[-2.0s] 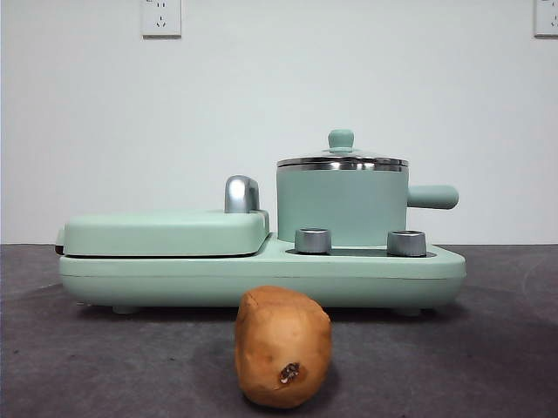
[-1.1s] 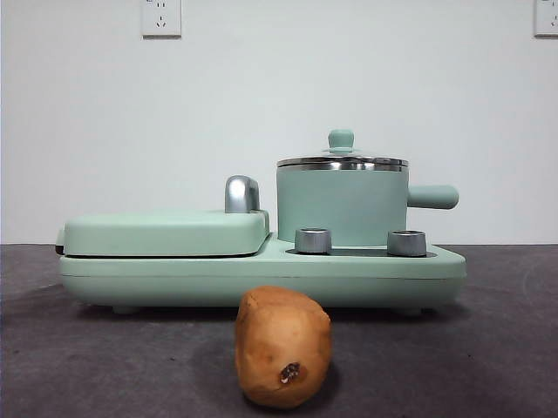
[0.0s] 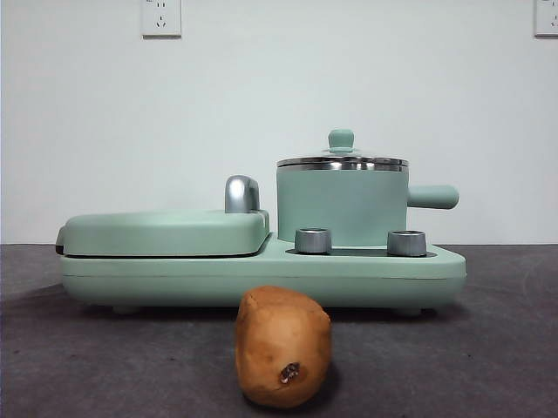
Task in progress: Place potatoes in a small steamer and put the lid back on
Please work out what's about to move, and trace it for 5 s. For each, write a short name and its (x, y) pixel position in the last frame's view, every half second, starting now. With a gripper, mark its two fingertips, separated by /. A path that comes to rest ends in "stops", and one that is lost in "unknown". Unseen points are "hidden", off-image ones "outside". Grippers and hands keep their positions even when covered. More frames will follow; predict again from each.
glass lid with green knob: (343, 152) (343, 152) (343, 152) (343, 152) (343, 152) (343, 152) (343, 148) (286, 62) (219, 52) (215, 53) (210, 56)
left gripper: outside (89, 3)/(133, 0) (174, 20)/(229, 4) (250, 64)/(311, 24) (314, 110)/(368, 87) (329, 143)/(367, 134) (332, 140)/(359, 134) (273, 44)/(300, 40) (208, 30)/(240, 30) (204, 31)/(234, 33) (198, 32)/(228, 35)
right gripper: outside outside outside outside outside outside outside (475, 58)/(556, 109) (275, 161)/(378, 199) (229, 289)/(347, 299) (213, 339)/(323, 335)

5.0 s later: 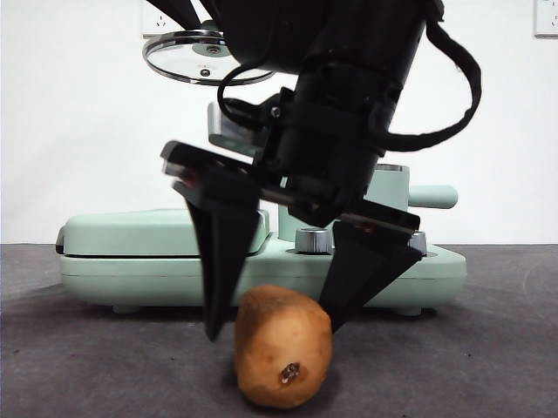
glass lid with green knob: (210, 56) (201, 58) (184, 61) (183, 63) (173, 63) (163, 50) (219, 47) (305, 95) (333, 145) (342, 149) (342, 151)
brown potato: (282, 347) (280, 303) (299, 146) (344, 130) (356, 175) hidden hidden hidden hidden hidden hidden
left gripper: (198, 32)/(228, 35) (188, 34)/(219, 37) (173, 38)/(203, 40) (171, 38)/(203, 41) (161, 37)/(193, 39) (151, 20)/(184, 21) (204, 20)/(236, 16) (289, 80)/(319, 71) (319, 134)/(347, 128) (329, 142)/(355, 138) (329, 146)/(356, 142)
right gripper: (212, 341)/(323, 337) (231, 301)/(314, 293) (266, 147)/(325, 146) (321, 132)/(365, 130) (330, 175)/(369, 173) (332, 139)/(387, 148) (352, 83)/(412, 103) outside outside outside outside

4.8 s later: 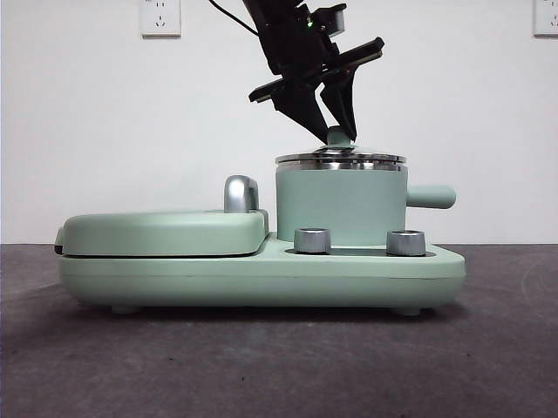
left gripper: (328, 145)/(355, 141) (330, 148)/(357, 144) (301, 125)/(355, 111) outside outside outside outside outside outside outside outside

